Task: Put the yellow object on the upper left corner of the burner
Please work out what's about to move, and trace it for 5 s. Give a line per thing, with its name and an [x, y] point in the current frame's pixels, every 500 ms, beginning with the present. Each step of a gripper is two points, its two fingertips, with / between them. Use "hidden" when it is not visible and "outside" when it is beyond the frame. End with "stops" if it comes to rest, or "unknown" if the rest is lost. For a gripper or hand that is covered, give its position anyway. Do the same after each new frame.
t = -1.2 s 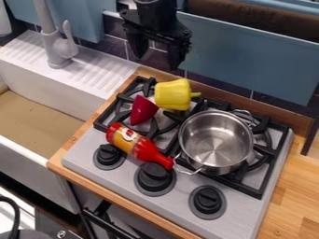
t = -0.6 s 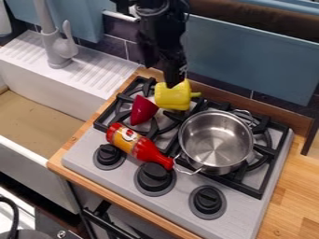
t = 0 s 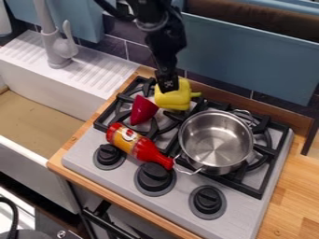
yellow bell pepper: [174, 95] [174, 95] [174, 94] [175, 93] [175, 86] [175, 79] [174, 76] [173, 73] [161, 67] [157, 65] [148, 72]
black robot gripper: [168, 92]/[165, 66] [169, 104]/[174, 78] [172, 109]/[178, 84] [172, 108]/[178, 86] [173, 102]/[178, 79] [173, 95]/[178, 73] [171, 93]/[177, 70] [169, 91]/[175, 66] [157, 84]/[163, 61] [155, 80]/[159, 58] [146, 86]/[150, 65]

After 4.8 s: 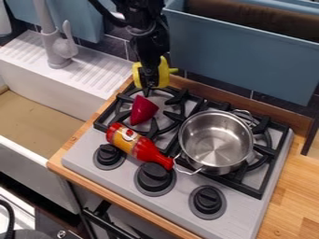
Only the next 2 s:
yellow bell pepper: [152, 73] [144, 72] [146, 81] [158, 86] [158, 87]
black robot gripper: [150, 87]/[155, 66] [143, 84]/[146, 63] [145, 83]/[144, 60] [151, 81]/[144, 57] [161, 69]/[144, 47]

